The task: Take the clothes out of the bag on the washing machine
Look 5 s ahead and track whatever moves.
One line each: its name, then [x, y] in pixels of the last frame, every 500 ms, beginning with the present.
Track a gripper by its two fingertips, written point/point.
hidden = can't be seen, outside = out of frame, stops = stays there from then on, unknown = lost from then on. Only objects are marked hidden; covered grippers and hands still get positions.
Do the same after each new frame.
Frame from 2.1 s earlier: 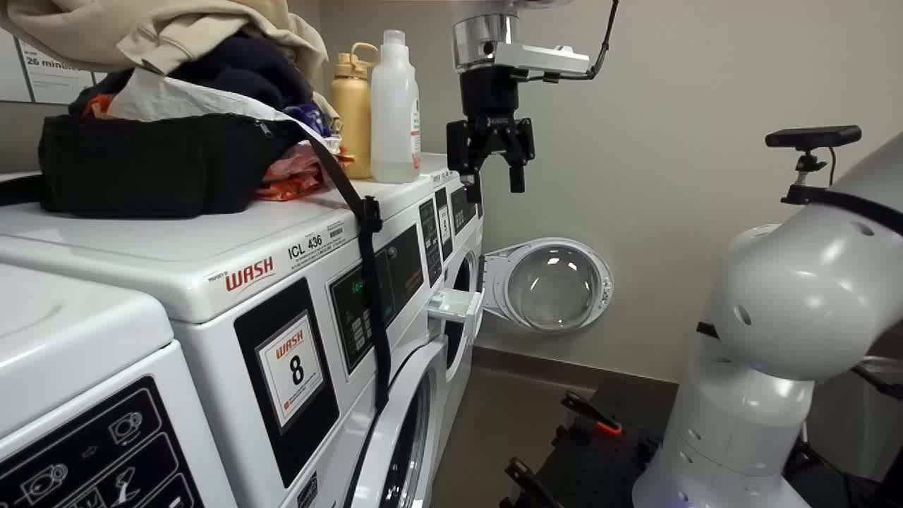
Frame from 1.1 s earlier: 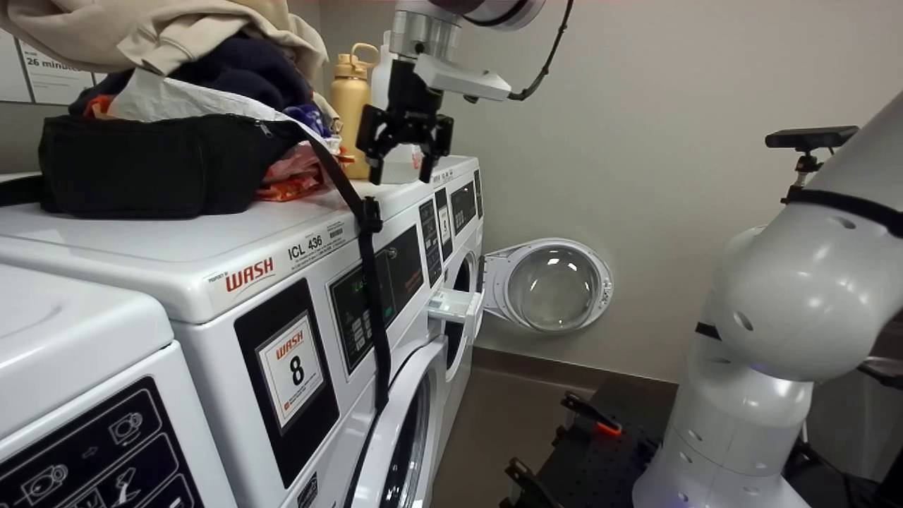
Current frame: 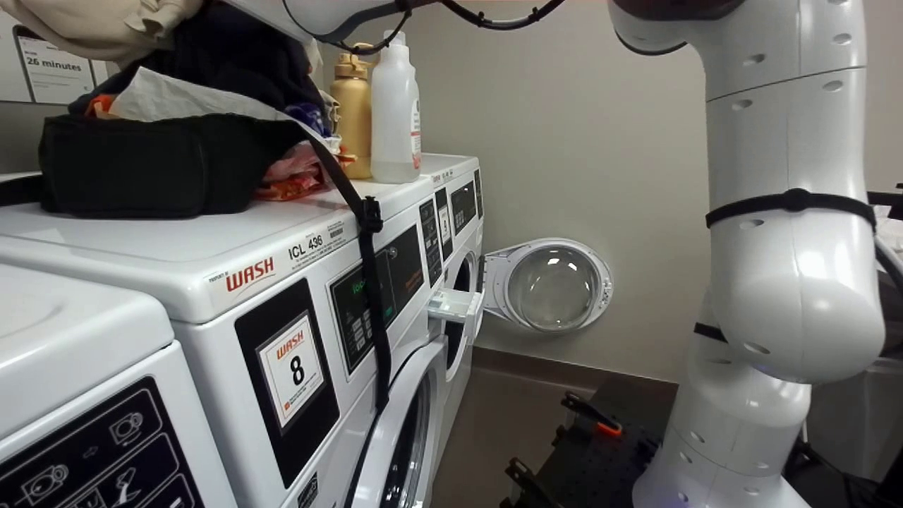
beige sweatshirt: [141, 25] [148, 25] [141, 25] [139, 26] [142, 31] [146, 31] [109, 27] [74, 55] [40, 95] [31, 130] [62, 148]
gripper: [264, 31]/[209, 3] outside [247, 43]/[196, 19] [239, 45]/[217, 35] [214, 46]/[209, 44] [197, 6]/[191, 3] outside outside outside outside [69, 55]/[20, 20]

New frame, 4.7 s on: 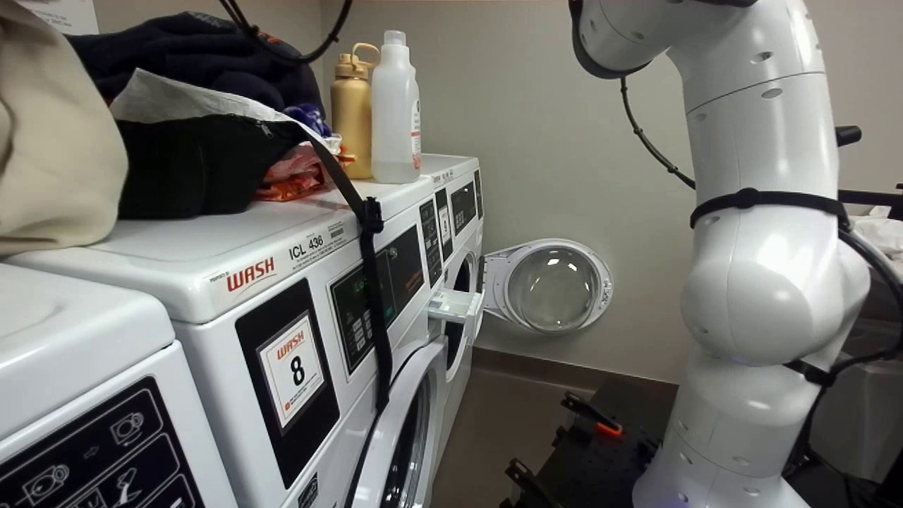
beige sweatshirt: [39, 144] [82, 152] [110, 169] stops
gripper: outside [97, 74]/[15, 16] [144, 37]/outside outside [311, 4]/outside [329, 25]/outside [323, 31]/[261, 1] [307, 34]/[247, 4] [284, 53]/[225, 33] [280, 70]/[224, 58] [263, 81]/[231, 75]

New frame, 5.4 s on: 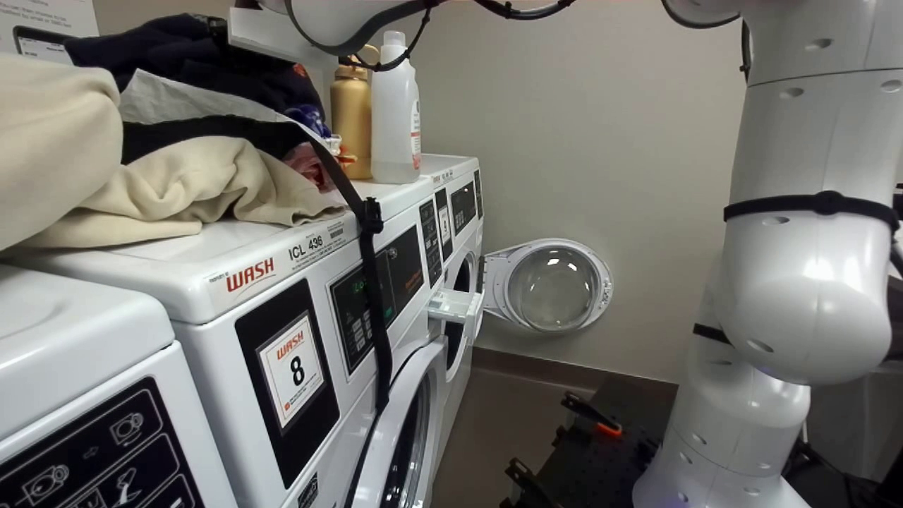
beige sweatshirt: [116, 174] [116, 174] [116, 174] [116, 174] [116, 174] [118, 186] [120, 199] stops
navy sweater: [198, 66] [188, 56] [179, 47] [157, 52] [134, 71] [121, 84] [109, 97] stops
gripper: [252, 79]/[242, 77] [228, 59]/[222, 56] outside outside outside outside outside outside outside outside outside

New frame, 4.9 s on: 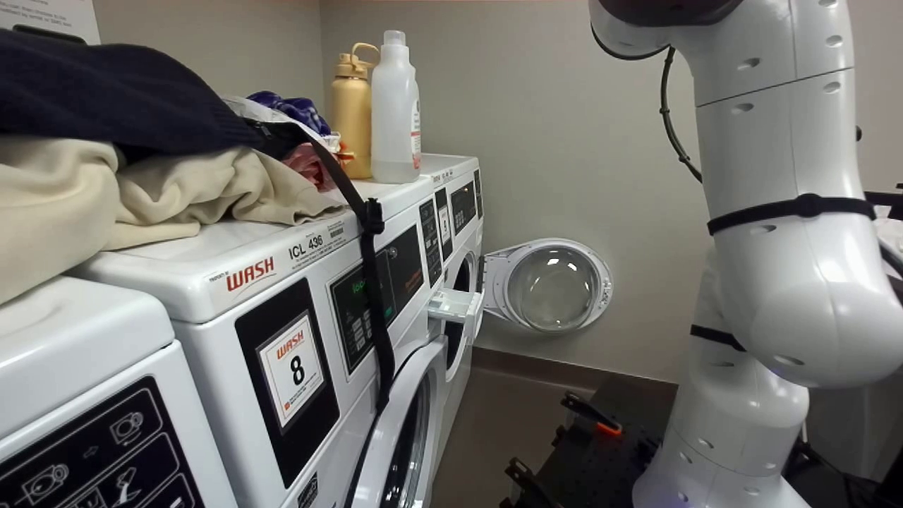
blue plaid garment: [284, 116] [284, 116] [284, 116] [284, 116] [282, 116] [276, 110] [266, 98] [260, 91] [271, 104] stops
gripper: outside [299, 2]/outside [297, 54]/[243, 42] [325, 108]/[278, 102] [333, 139]/[300, 134] [319, 132]/[311, 131] [309, 110]/[304, 109] [298, 78]/[294, 77] [297, 71]/[277, 69] [299, 58]/[249, 50] [300, 65]/[247, 57]

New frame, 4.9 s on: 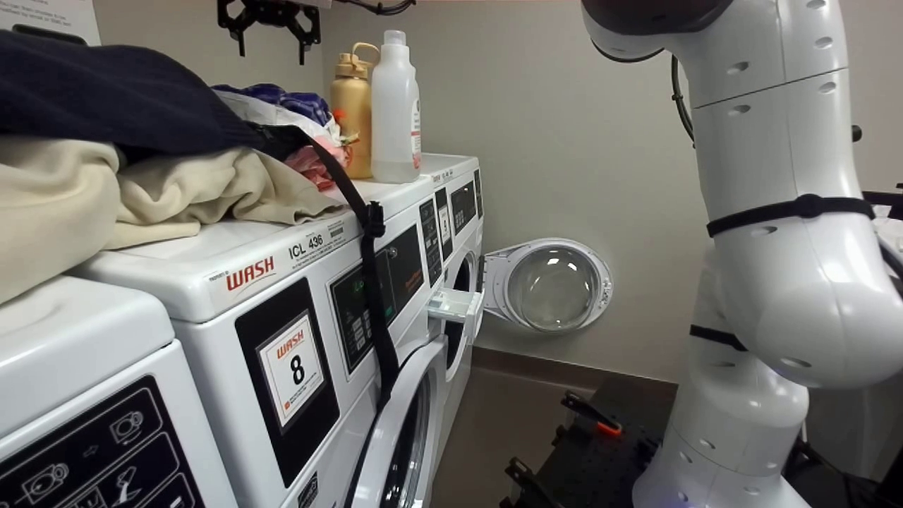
blue plaid garment: [274, 107] [274, 108] [274, 108] [269, 103] [231, 66] [146, 35] [118, 32] [75, 27] [57, 30] stops
gripper: [299, 61]/[245, 53] [308, 108]/[267, 104] [298, 129]/[286, 128] [273, 110]/[269, 109] [185, 32]/[181, 29] outside outside outside outside outside outside

